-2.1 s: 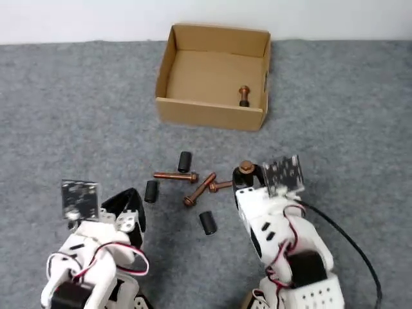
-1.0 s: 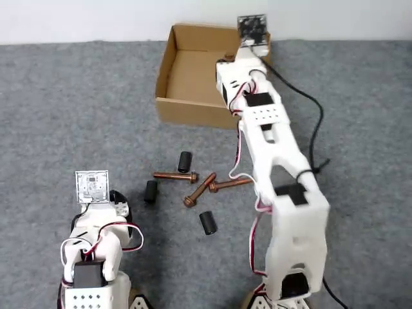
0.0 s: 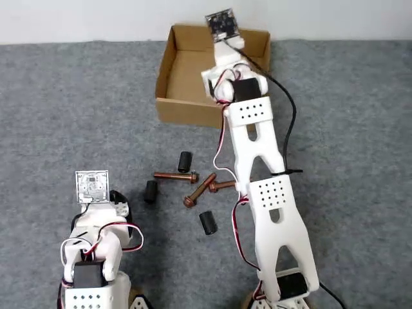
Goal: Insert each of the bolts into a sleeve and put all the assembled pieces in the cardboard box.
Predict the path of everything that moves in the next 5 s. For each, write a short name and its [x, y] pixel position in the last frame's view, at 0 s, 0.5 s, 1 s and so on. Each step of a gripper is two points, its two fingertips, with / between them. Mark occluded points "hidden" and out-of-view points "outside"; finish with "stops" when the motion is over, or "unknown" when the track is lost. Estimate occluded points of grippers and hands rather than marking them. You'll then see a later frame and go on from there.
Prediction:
black sleeve: [185, 162] [185, 162] [185, 162] [185, 162] [185, 162] hidden hidden hidden [309, 200] stops
left gripper: [111, 191]/[116, 192] [111, 191]/[115, 192] [111, 191]/[115, 192] [111, 191]/[115, 192] [111, 191]/[115, 192] [110, 191]/[115, 191] [111, 190]/[116, 190] [113, 187]/[117, 188] [113, 183]/[118, 184] [129, 184]/[134, 190] [150, 182]/[154, 193]
right gripper: [218, 82]/[241, 80] [199, 111]/[223, 106] [176, 144]/[200, 142] [177, 151]/[196, 149] [177, 158]/[193, 157] [181, 149]/[197, 149] [227, 152]/[242, 154] [279, 165]/[295, 171] [295, 192]/[313, 201] [298, 198]/[317, 207] [299, 198]/[317, 207]

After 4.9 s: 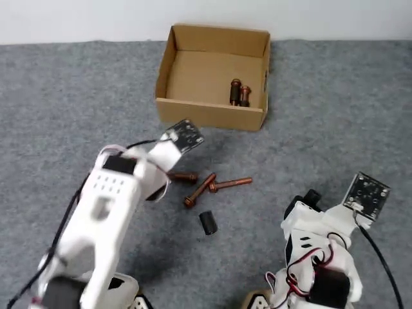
black sleeve: [310, 200] [310, 200] [310, 200] [308, 199] [305, 198] [298, 197] [293, 197] [252, 202] [231, 201] [217, 199] [203, 196]
copper bolt: [176, 176] [176, 176] [176, 176] hidden hidden hidden [152, 158] [146, 163] [154, 168] [165, 172] [176, 176]
left gripper: [145, 185]/[151, 196] [166, 167]/[170, 182] [187, 170]/[189, 184] [183, 173]/[186, 186] [180, 177]/[183, 187] [170, 182]/[175, 189] [149, 162]/[161, 165] [138, 161]/[153, 160] [143, 164]/[159, 162] [151, 166]/[168, 164] [159, 169]/[176, 166]
right gripper: [299, 198]/[317, 207] [299, 198]/[317, 207] [299, 198]/[317, 207] [296, 197]/[315, 206] [293, 197]/[312, 205] [287, 196]/[306, 204] [282, 196]/[301, 204] [242, 206]/[260, 206] [222, 206]/[239, 201] [209, 203]/[225, 194] [196, 200]/[210, 188]

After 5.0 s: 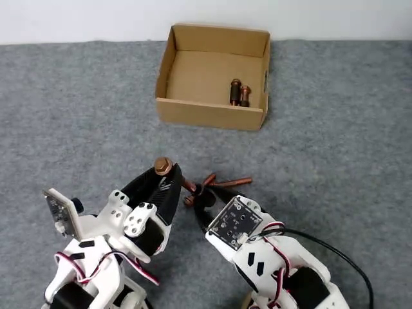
black sleeve: [203, 196] [203, 197] [203, 198] [213, 193] [237, 183] [260, 149] [250, 91] [241, 59] hidden hidden hidden
copper bolt: [176, 176] [185, 182] [200, 194] [211, 190] [236, 180] [261, 146] [250, 89] [237, 65] [226, 80] [214, 89] [201, 95]
left gripper: [159, 169]/[176, 166] [171, 177]/[189, 176] [189, 197]/[201, 218] [170, 188]/[183, 200] [139, 178]/[149, 182] [113, 176]/[118, 176] [116, 185]/[121, 185] [117, 189]/[122, 189] [117, 189]/[122, 189] [116, 190]/[121, 190] [114, 191]/[119, 192]
right gripper: [196, 200]/[210, 188] [195, 200]/[210, 188] [196, 201]/[211, 187] [205, 196]/[221, 183] [227, 184]/[245, 177] [250, 149]/[269, 149] [239, 92]/[259, 91] [228, 66]/[246, 65] [220, 82]/[237, 80] [215, 98]/[232, 95] [210, 115]/[229, 111]

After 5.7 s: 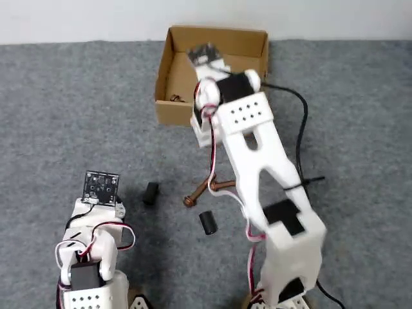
black sleeve: [208, 223] [208, 223] [208, 223] [208, 223] [207, 223] hidden hidden hidden [299, 211] stops
left gripper: [111, 194]/[116, 195] [106, 184]/[111, 184] [106, 184]/[112, 184] [106, 184]/[112, 184] [106, 184]/[112, 184] [107, 184]/[113, 184] [111, 182]/[116, 183] [121, 177]/[127, 178] [148, 174]/[159, 176] [178, 176]/[194, 182] [190, 179]/[203, 187]
right gripper: [203, 137]/[225, 133] [200, 206]/[221, 209] [196, 225]/[217, 225] [198, 228]/[217, 221] [199, 224]/[214, 217] [221, 209]/[237, 205] [267, 208]/[283, 210] [286, 214]/[303, 219] [289, 209]/[308, 214] stops

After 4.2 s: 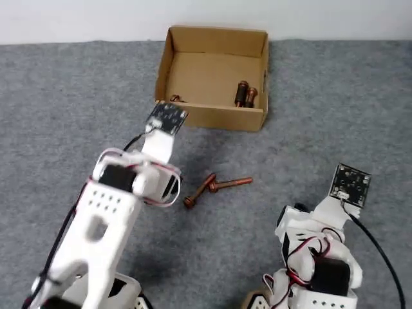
copper bolt: [200, 190] [200, 190] [197, 188] [175, 173] [139, 153] [132, 158] [138, 163] [138, 163] [138, 163] [138, 163] hidden
left gripper: [164, 174]/[179, 178] [187, 177]/[203, 185] [192, 181]/[202, 188] [175, 173]/[183, 175] [140, 160]/[149, 152] [132, 166]/[149, 152] [131, 168]/[158, 159] [133, 159]/[145, 171] [137, 155]/[139, 175] [143, 158]/[145, 170] [143, 157]/[147, 168]

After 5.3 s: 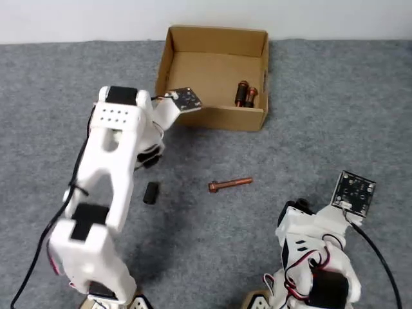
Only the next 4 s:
black sleeve: [301, 207] [288, 203] [268, 206] [243, 211] [223, 216] [221, 212] stops
copper bolt: hidden hidden hidden hidden [197, 170] [204, 180] [209, 184] [214, 182] [216, 180]
left gripper: [143, 156]/[147, 166] [140, 150]/[151, 153] [150, 151]/[164, 151] [169, 157]/[183, 156] [184, 163]/[200, 162] [192, 172]/[207, 172] [200, 175]/[213, 177] [207, 172]/[219, 175] [209, 169]/[221, 171]
right gripper: [290, 203]/[309, 211] [277, 200]/[296, 206] [257, 204]/[276, 205] [233, 212]/[251, 207] [214, 218]/[231, 209] [211, 214]/[229, 204] stops

